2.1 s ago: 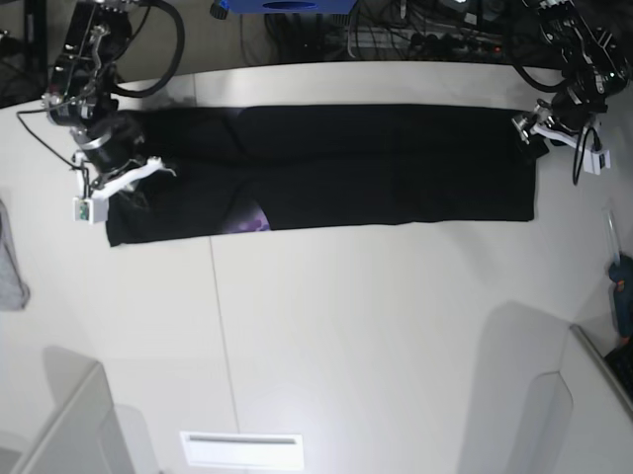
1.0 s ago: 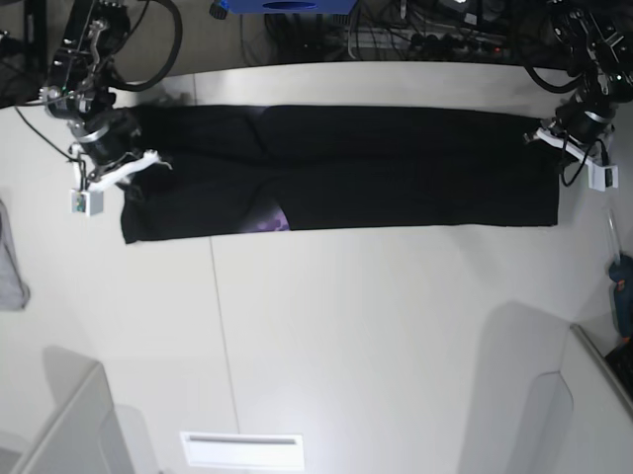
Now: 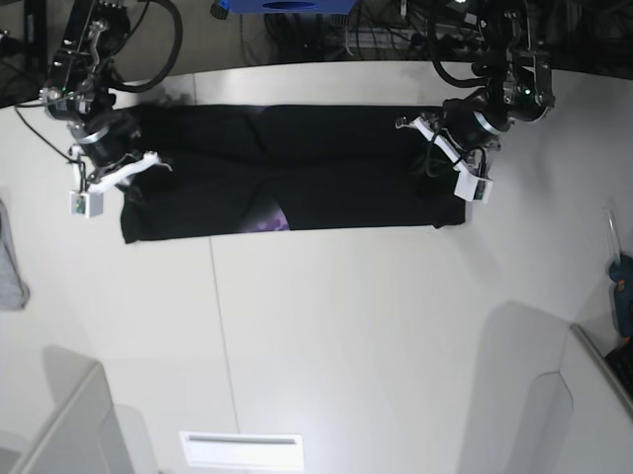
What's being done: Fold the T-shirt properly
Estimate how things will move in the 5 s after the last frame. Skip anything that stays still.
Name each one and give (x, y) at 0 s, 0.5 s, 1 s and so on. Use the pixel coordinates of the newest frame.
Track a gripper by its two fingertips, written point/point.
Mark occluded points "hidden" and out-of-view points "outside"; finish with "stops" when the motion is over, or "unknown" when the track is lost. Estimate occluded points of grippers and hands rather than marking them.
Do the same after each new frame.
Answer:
black T-shirt with sun print: (294, 169) (287, 169) (281, 169) (276, 169) stops
robot's left gripper: (407, 170)/(404, 170) (347, 178)/(343, 177) (332, 176)/(329, 175) (330, 177)/(327, 176) (340, 179)/(317, 174) (329, 173)/(302, 163) (465, 178)/(465, 178) (482, 164)/(482, 163) (481, 160)/(481, 160) (479, 155)/(478, 155) (435, 159)/(435, 159)
robot's right gripper: (139, 206)/(139, 206) (139, 205)/(138, 205) (132, 205)/(131, 205) (132, 205)/(131, 205) (132, 205)/(131, 205) (137, 208)/(137, 208) (118, 215)/(103, 200) (125, 202)/(108, 190) (128, 193)/(113, 181) (159, 191)/(141, 184) (154, 184)/(152, 184)

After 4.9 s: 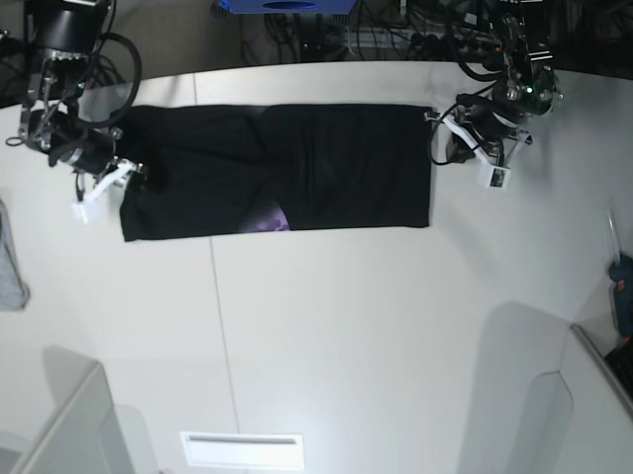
black T-shirt with sun print: (276, 169) (258, 170) (259, 174) (292, 174) (309, 172) (318, 172) (323, 171) (325, 170) (325, 170) (328, 169) (330, 168)
robot's left gripper: (447, 156)/(446, 156) (387, 157)/(387, 157) (381, 158)/(381, 158) (382, 157)/(382, 157) (388, 157)/(388, 157) (387, 157)/(387, 157) (390, 157)/(390, 157) (391, 155)/(391, 155) (431, 127)/(431, 127) (484, 111)/(484, 110) (517, 112)/(517, 112)
robot's right gripper: (158, 189)/(147, 185) (142, 191)/(140, 190) (153, 209)/(150, 208) (222, 207)/(220, 207) (269, 199)/(266, 199) (305, 200)/(302, 200) (327, 197)/(324, 197) (331, 201)/(328, 201) (328, 201)/(325, 200) (333, 200)/(330, 200) (353, 198)/(331, 195)

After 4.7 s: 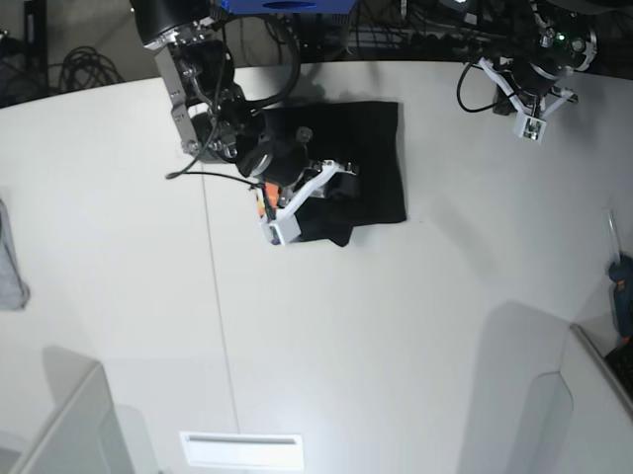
black T-shirt with sun print: (329, 168) (331, 168) (333, 167) (335, 167) (337, 166) (339, 166) (339, 166) (348, 163) (359, 159) (354, 152) (329, 144)
robot's left gripper: (496, 111)/(495, 111) (520, 112)/(519, 112) (529, 113)/(529, 113) (533, 113)/(533, 113) (504, 131)/(504, 131) (462, 173)/(416, 160) (416, 175)/(378, 181) (386, 163)/(378, 164) (400, 152)/(394, 152) (407, 174)/(401, 171) (355, 181)/(351, 175)
robot's right gripper: (349, 200)/(338, 198) (372, 192)/(350, 191) (397, 180)/(374, 184) (468, 150)/(446, 164) (313, 229)/(313, 230) (284, 208)/(284, 208) (284, 204)/(284, 204) (275, 203)/(275, 203) (249, 209)/(248, 209) (243, 214)/(242, 213) (170, 206)/(169, 206)

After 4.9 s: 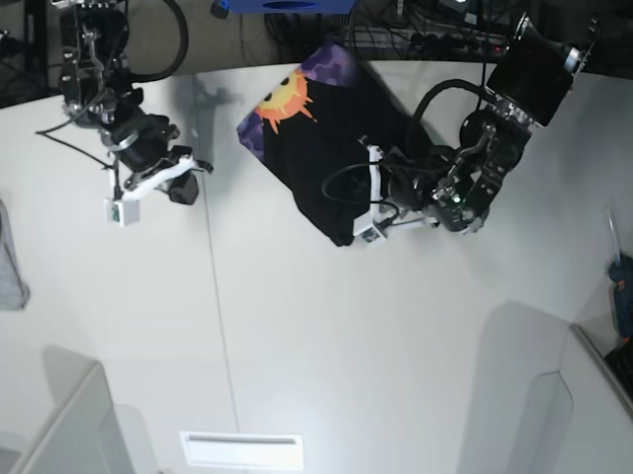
black T-shirt with sun print: (331, 143) (320, 149) (313, 153) (315, 154) (314, 154) (311, 153) (313, 154) (316, 155) (318, 157) stops
robot's left gripper: (366, 179)/(361, 173) (330, 202)/(328, 195) (321, 195)/(322, 187) (316, 198)/(317, 190) (319, 191)/(319, 183) (322, 192)/(321, 184) (323, 198)/(323, 190) (321, 196)/(321, 188) (321, 209)/(322, 191) (312, 261)/(312, 221) (353, 281)/(353, 281)
robot's right gripper: (184, 208)/(184, 208) (151, 187)/(151, 187) (165, 175)/(165, 175) (169, 167)/(169, 166) (169, 166)/(169, 166) (169, 167)/(169, 166) (169, 167)/(168, 167) (168, 168)/(168, 167) (169, 168)/(168, 167) (170, 167)/(170, 167) (176, 164)/(176, 163)

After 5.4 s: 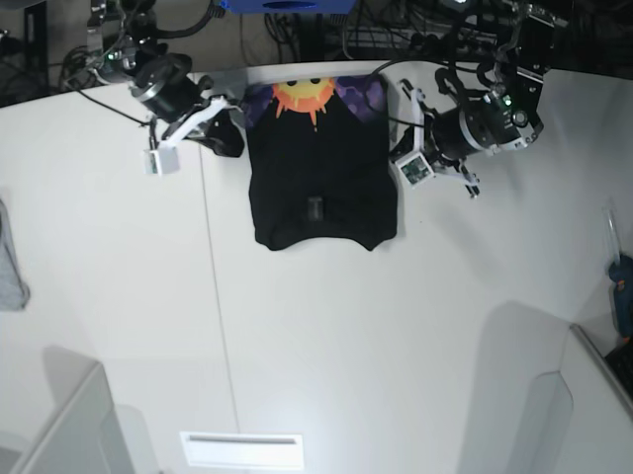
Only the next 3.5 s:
robot's left gripper: (392, 156)/(392, 156) (389, 103)/(389, 103) (390, 103)/(390, 103) (407, 97)/(407, 97) (418, 30)/(418, 30) outside outside outside
robot's right gripper: (235, 159)/(234, 159) (258, 126)/(257, 126) (253, 121)/(253, 121) (212, 93)/(211, 94) (169, 59)/(168, 59) (181, 3)/(180, 3) outside outside

